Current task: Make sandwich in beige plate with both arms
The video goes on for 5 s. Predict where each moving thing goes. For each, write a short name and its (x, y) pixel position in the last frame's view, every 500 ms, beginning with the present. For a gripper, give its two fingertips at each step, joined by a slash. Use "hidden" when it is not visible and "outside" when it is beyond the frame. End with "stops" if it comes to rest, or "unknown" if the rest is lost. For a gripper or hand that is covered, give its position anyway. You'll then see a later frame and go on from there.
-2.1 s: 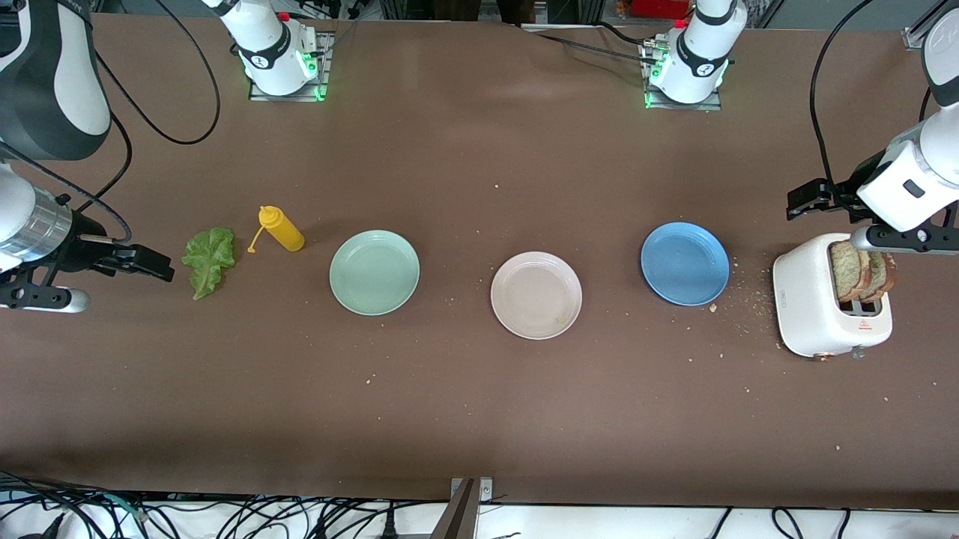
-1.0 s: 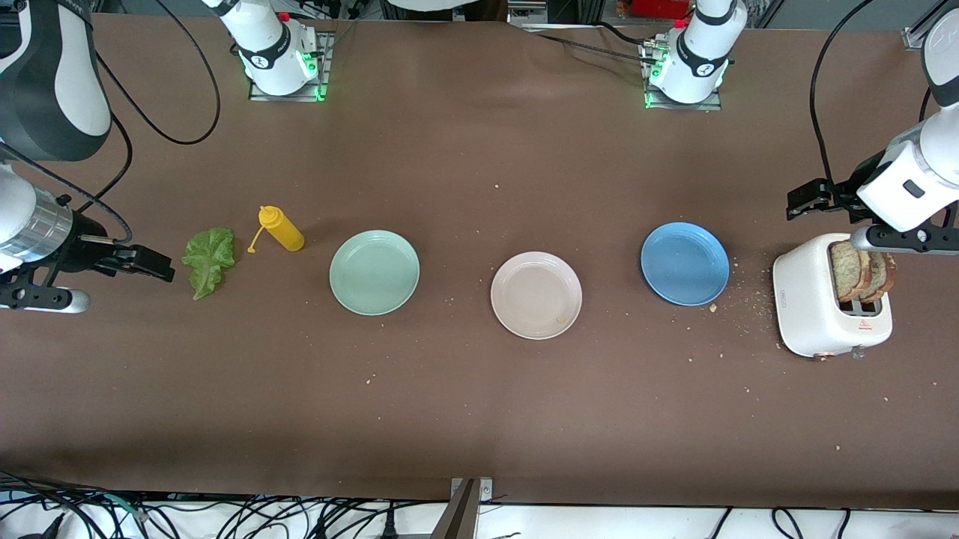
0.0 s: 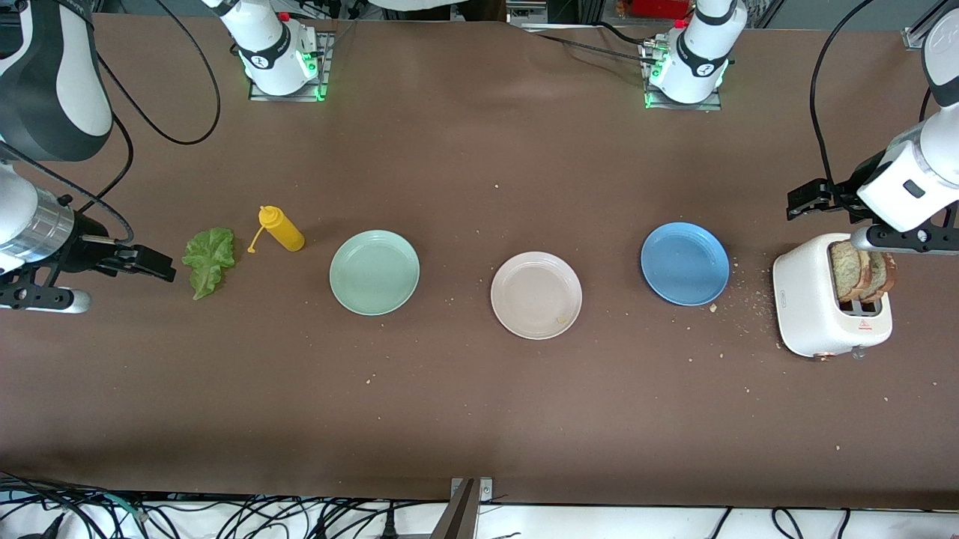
robot's left gripper: (790, 214)/(848, 217) (790, 214)/(848, 217) (792, 215)/(850, 218) (793, 235)/(846, 234) (818, 243)/(870, 239) (815, 253)/(866, 250) (838, 260)/(887, 258) (833, 271)/(881, 269) (824, 273)/(871, 270) (837, 269)/(860, 269) (865, 258)/(870, 259)

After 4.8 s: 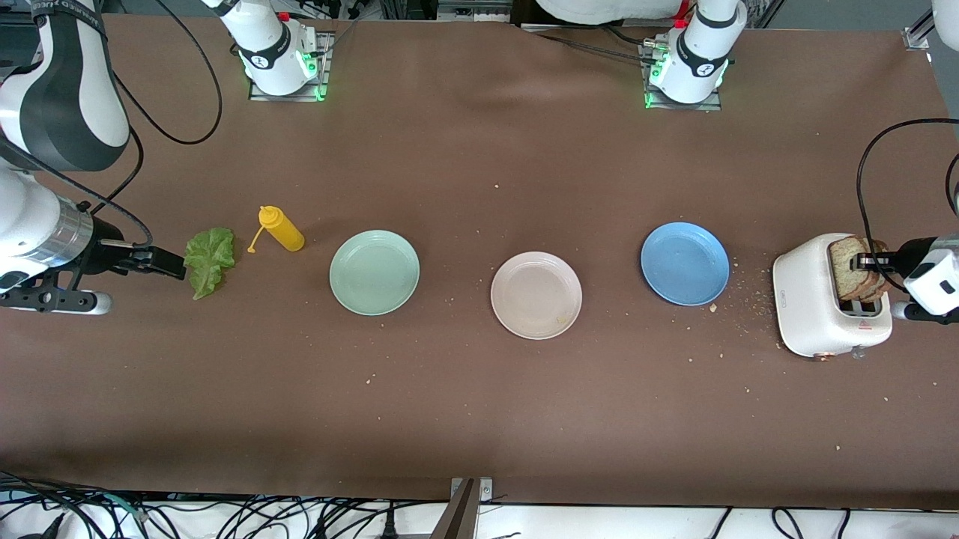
bread slice: (853, 268) (880, 257) (725, 259) (632, 277) (545, 296) (525, 295) (534, 290) (541, 293) stops
robot's left gripper: (852, 264)/(858, 264) (896, 244)/(901, 245) (743, 251)/(747, 251) (588, 290)/(590, 290) (531, 297)/(533, 297) (536, 290)/(538, 290) (539, 283)/(550, 287) (581, 293)/(614, 298) (711, 288)/(753, 291) (792, 279)/(843, 279) (829, 275)/(882, 271)
robot's right gripper: (128, 269)/(179, 273) (128, 269)/(180, 273) (128, 269)/(180, 273) (128, 269)/(180, 273) (128, 269)/(180, 273) (128, 269)/(180, 273) (130, 269)/(182, 273) (137, 269)/(189, 273) (137, 272)/(189, 273) (138, 281)/(187, 267) (152, 271)/(187, 242)

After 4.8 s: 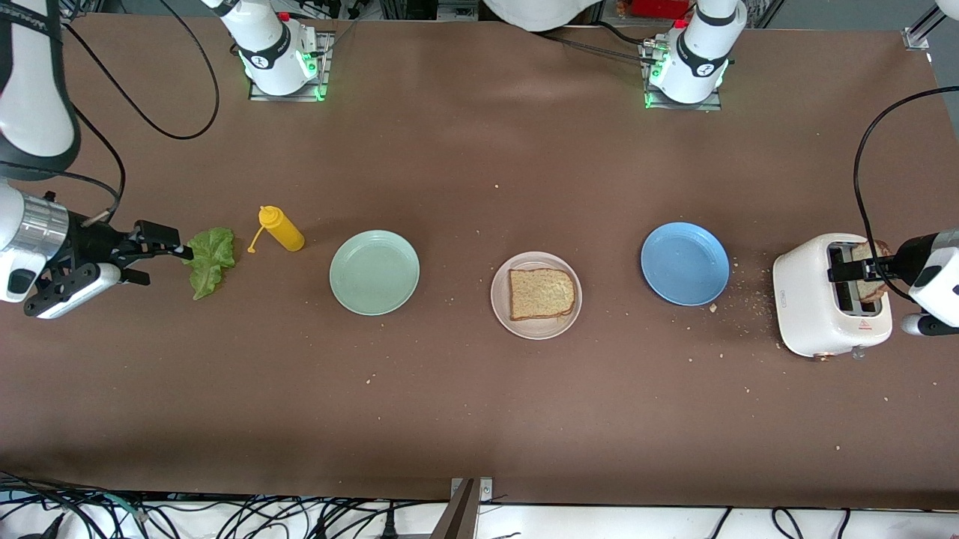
yellow mustard bottle: (280, 229) (280, 229) (280, 229) (280, 229) (280, 229) (280, 229) (280, 229) (280, 231) (277, 240) (283, 263) (338, 279)
robot's right gripper: (149, 277)/(189, 254) (169, 255)/(193, 217) (191, 240)/(204, 197) (218, 231)/(228, 189) (244, 233)/(253, 196) (254, 237)/(264, 200) (276, 244)/(286, 207) (291, 244)/(298, 221) (295, 248)/(298, 239) (305, 274)/(306, 269) (357, 298)/(359, 293)

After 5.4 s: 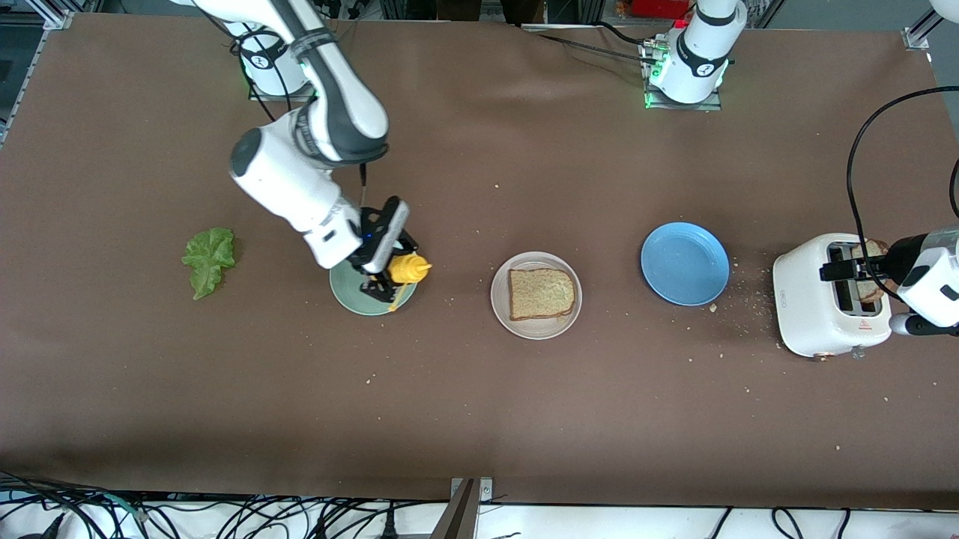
yellow mustard bottle: (403, 269) (420, 265) (438, 261) (452, 259) (450, 266) (448, 270) (409, 284) (325, 281) (241, 269) (223, 245) (247, 228)
robot's right gripper: (408, 287)/(410, 282) (439, 296)/(440, 291) (447, 288)/(448, 283) (454, 271)/(454, 267) (446, 281)/(446, 277) (451, 285)/(452, 281) (418, 298)/(418, 292) (324, 291)/(325, 284) (263, 278)/(264, 271) (255, 252)/(256, 246) (277, 228)/(277, 223)

